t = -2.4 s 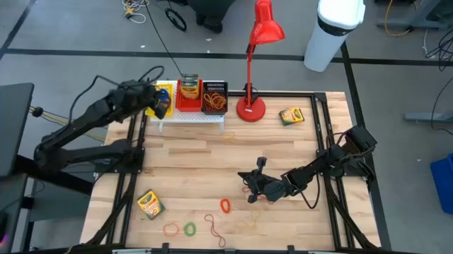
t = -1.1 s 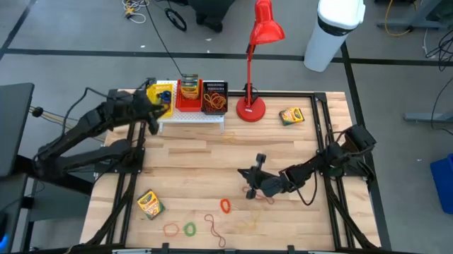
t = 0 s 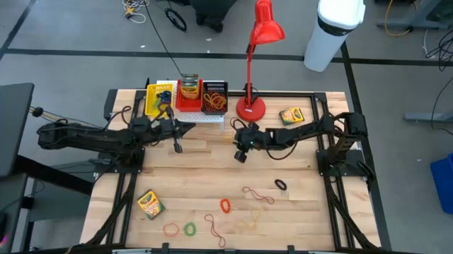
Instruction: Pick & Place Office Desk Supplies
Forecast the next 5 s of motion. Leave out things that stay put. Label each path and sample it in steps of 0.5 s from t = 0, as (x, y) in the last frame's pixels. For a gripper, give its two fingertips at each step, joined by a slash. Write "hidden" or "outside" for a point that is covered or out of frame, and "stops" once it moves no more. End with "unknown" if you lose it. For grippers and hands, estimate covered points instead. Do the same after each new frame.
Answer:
yellow rubber band: (230, 138) (230, 138) (230, 138) (230, 138) hidden hidden (217, 99) stops
robot's right gripper: (233, 143)/(235, 139) (231, 150)/(234, 141) (231, 144)/(233, 136) (230, 141)/(230, 140) (234, 148)/(234, 148) (226, 113)/(226, 112) (218, 89)/(218, 89) (215, 94)/(216, 92) (217, 96)/(219, 91) (213, 99)/(215, 94) (210, 97)/(217, 91)

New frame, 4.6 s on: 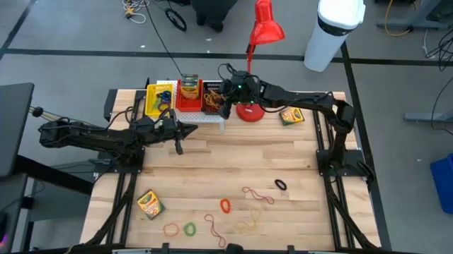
robot's left gripper: (198, 126)/(198, 127) (198, 126)/(198, 127) (198, 126)/(198, 126) (197, 124)/(197, 125) (201, 135)/(201, 135) (204, 148)/(204, 148) (170, 183)/(172, 187) (149, 189)/(155, 196) (155, 196)/(158, 200) (160, 199)/(161, 202) (155, 195)/(157, 201)
robot's right gripper: (213, 100)/(216, 93) (211, 93)/(218, 88) (220, 96)/(226, 91) (218, 96)/(223, 89) (229, 126)/(229, 125) (241, 135)/(241, 135) (240, 136)/(240, 136) stops

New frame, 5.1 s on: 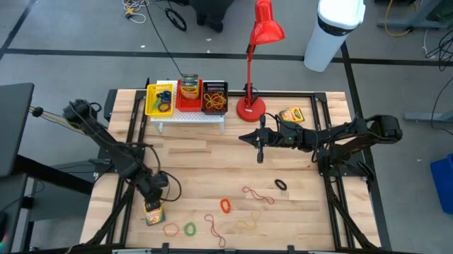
yellow crayon box: (154, 212) (154, 214) (166, 204) (178, 183) (183, 174) hidden (185, 155) (185, 156) (186, 154) stops
robot's left gripper: (156, 195)/(157, 201) (159, 202)/(159, 205) (170, 193)/(170, 193) (181, 170)/(181, 170) (184, 156)/(184, 157) (187, 152)/(187, 152) (187, 152)/(188, 154) (180, 158)/(187, 163) (180, 156)/(196, 160) stops

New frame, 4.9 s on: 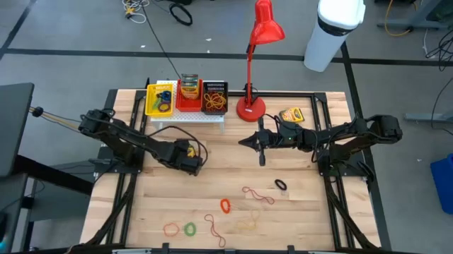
yellow crayon box: (187, 152) (188, 154) (188, 154) (190, 154) (191, 154) (199, 148) (215, 145) (220, 145) (223, 147) (225, 147) (228, 145)
robot's left gripper: (179, 157)/(195, 161) (179, 157)/(195, 161) (176, 159)/(192, 163) (176, 160)/(193, 164) (180, 161)/(195, 166) (190, 151)/(201, 160) (209, 144)/(218, 157) (212, 143)/(221, 157) (216, 147)/(224, 161) (214, 151)/(221, 168) (205, 151)/(210, 167)
robot's right gripper: (239, 143)/(239, 142) (239, 143)/(239, 142) (239, 143)/(239, 142) (239, 144)/(239, 143) (239, 144)/(239, 143) (239, 133)/(239, 132) (229, 144)/(232, 140) stops

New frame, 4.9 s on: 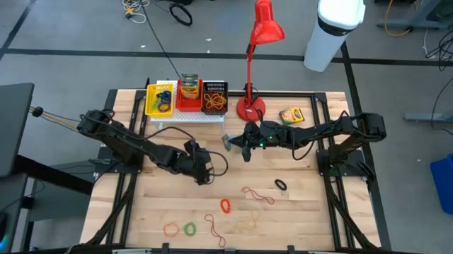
yellow crayon box: (229, 143) (226, 150) (224, 156) (225, 158) (225, 159) (226, 159) (226, 158) (225, 160) (225, 160) (226, 158) (224, 152)
robot's left gripper: (207, 152)/(213, 168) (201, 156)/(204, 165) (198, 153)/(199, 158) (202, 152)/(202, 157) (202, 151)/(203, 156) (203, 151)/(204, 156) (202, 149)/(204, 154) stops
robot's right gripper: (230, 141)/(230, 141) (227, 149)/(227, 149) (224, 154)/(224, 154) (225, 156)/(225, 156) (226, 156)/(226, 156) (226, 157)/(226, 157) (226, 156)/(227, 154) (226, 157)/(227, 151) (226, 157)/(227, 152) (227, 156)/(227, 156) (228, 148)/(228, 148)

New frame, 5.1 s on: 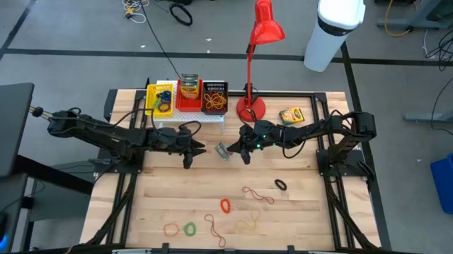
yellow crayon box: (224, 151) (226, 154) (227, 157) (227, 159) (227, 159) (228, 156) (229, 152) stops
robot's left gripper: (205, 147)/(206, 151) (206, 147)/(206, 152) (206, 147)/(206, 151) (206, 147)/(206, 151) (206, 147)/(206, 151) (205, 147)/(206, 151) (205, 146)/(206, 151) (205, 146)/(207, 150) (209, 143)/(210, 146) (224, 139)/(223, 146) (235, 139)/(232, 154)
robot's right gripper: (227, 149)/(227, 149) (227, 152)/(227, 152) (228, 154)/(229, 154) (228, 156)/(228, 156) (228, 156)/(228, 156) (231, 153)/(231, 153) (232, 146)/(232, 146) (233, 146)/(234, 144) (236, 141)/(238, 134) (260, 131)/(260, 129) (263, 129)/(264, 128)

